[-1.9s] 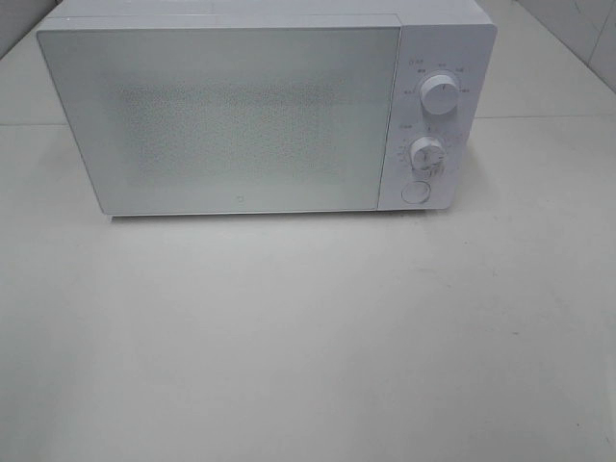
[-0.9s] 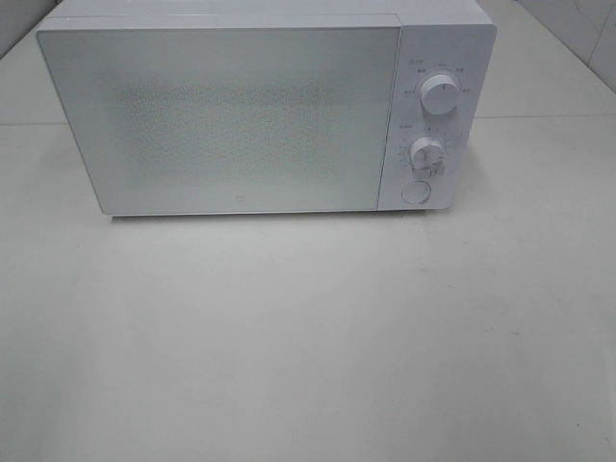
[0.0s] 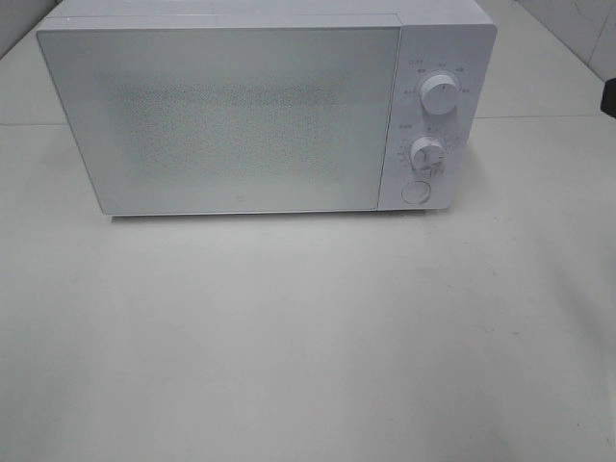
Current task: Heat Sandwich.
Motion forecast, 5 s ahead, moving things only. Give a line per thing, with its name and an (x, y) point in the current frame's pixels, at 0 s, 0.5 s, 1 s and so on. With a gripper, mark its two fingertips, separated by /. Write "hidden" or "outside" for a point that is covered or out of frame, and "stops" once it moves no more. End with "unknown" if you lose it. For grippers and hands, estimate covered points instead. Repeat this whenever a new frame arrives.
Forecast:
black robot gripper: outside outside (510, 166)/(516, 160) (473, 192)/(480, 188) (427, 226)/(434, 222) (436, 213)/(442, 213) (445, 199)/(449, 203) (452, 204)/(455, 210) (460, 214)/(461, 221) (461, 229)/(462, 236) (455, 229)/(456, 236)

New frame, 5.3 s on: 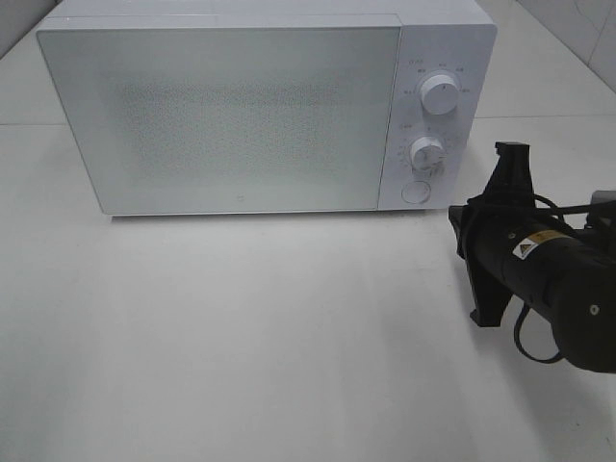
white microwave door: (229, 120) (229, 120) (229, 120) (229, 120) (229, 120) (207, 144) (170, 183) (141, 214) stops
black robot gripper: (452, 210)/(453, 217) (429, 200)/(430, 206) (414, 193)/(415, 199) (413, 191)/(414, 197) (412, 189)/(412, 194) (411, 188)/(412, 194) (410, 188)/(411, 194) (410, 189)/(411, 194) (413, 186)/(414, 192) (419, 182)/(420, 188) (426, 210)/(429, 215)

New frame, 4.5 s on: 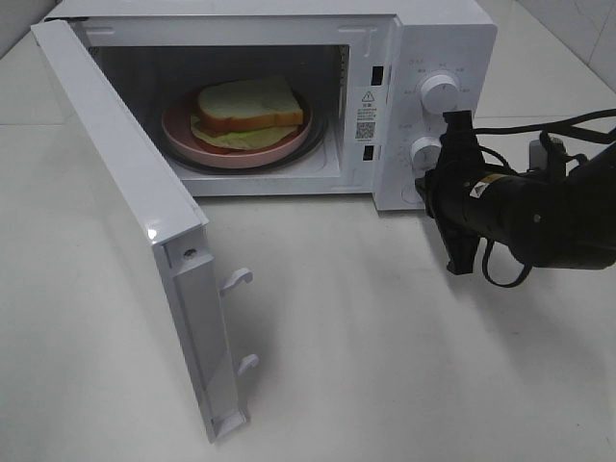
black robot gripper: (419, 182)/(420, 188) (426, 210)/(429, 215) (433, 237)/(438, 242) (439, 256)/(446, 261) (447, 262)/(450, 256) (463, 276)/(465, 253) (466, 273)/(478, 241) (432, 240)/(446, 207) (365, 207)/(377, 172) (309, 191)/(316, 155) (277, 191)/(281, 147)

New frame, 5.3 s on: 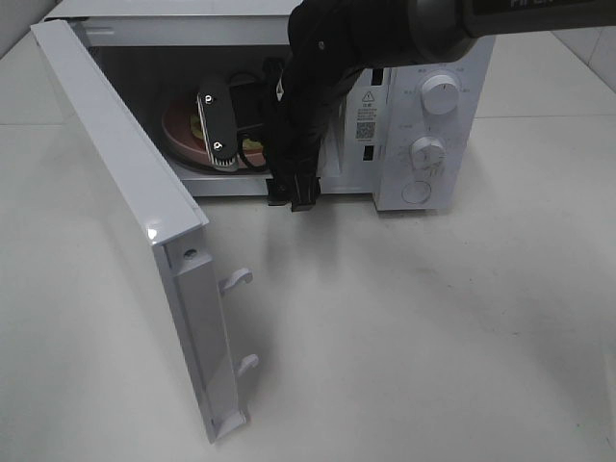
pink plate: (237, 128) (237, 128) (251, 125) (262, 124) (263, 130) (260, 142) (255, 151) (257, 163) (272, 172) (304, 180) (348, 196)
sandwich: (247, 114) (247, 114) (261, 110) (273, 109) (273, 115) (271, 129) (267, 138) (270, 149) (285, 157) (318, 165) (362, 181)
black robot gripper: (269, 188)/(272, 142) (264, 175)/(267, 138) (270, 168)/(271, 146) (275, 163)/(275, 153) (279, 168)/(279, 159) (288, 179)/(288, 169) (295, 187)/(295, 177) (308, 195)/(308, 186) (332, 202)/(332, 193) (371, 210)/(371, 201) (424, 235)/(424, 226)

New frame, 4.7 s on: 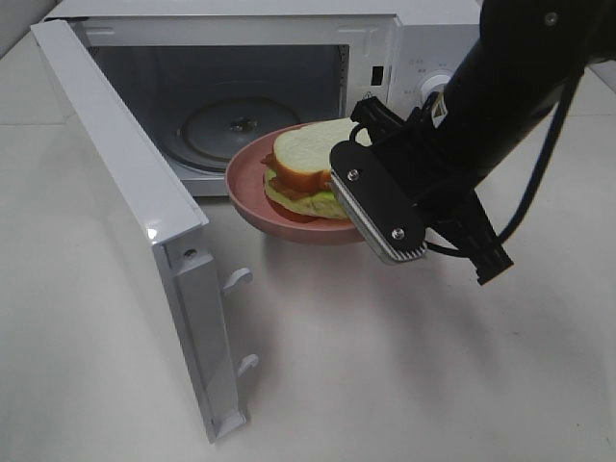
pink plate: (320, 183) (368, 205) (423, 228) (483, 253) (568, 256) (614, 250) (614, 236) hidden hidden hidden hidden
sandwich: (334, 168) (381, 189) (436, 211) (498, 234) (580, 238) (614, 231) hidden hidden hidden hidden hidden
black robot gripper: (390, 214)/(390, 205) (447, 249)/(447, 239) (500, 294)/(496, 281) (550, 347)/(540, 329) (608, 362)/(599, 337) outside outside outside outside outside (611, 299)/(613, 292)

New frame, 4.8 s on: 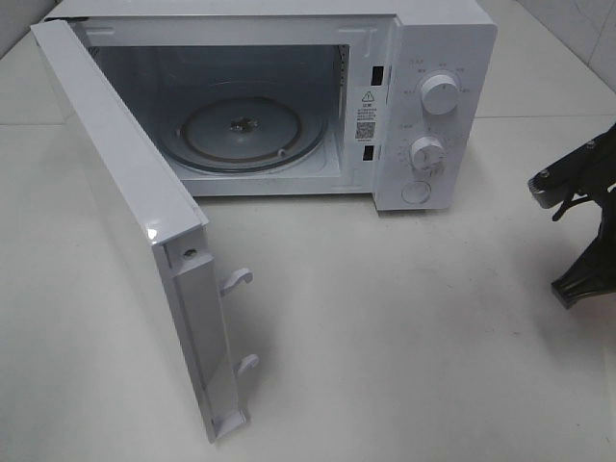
black robot gripper: (614, 298)/(614, 291) (605, 300)/(608, 293) (593, 302)/(599, 295) (586, 305)/(602, 294) (578, 300)/(606, 284) (589, 290)/(612, 273) (599, 283)/(614, 268) outside outside outside outside

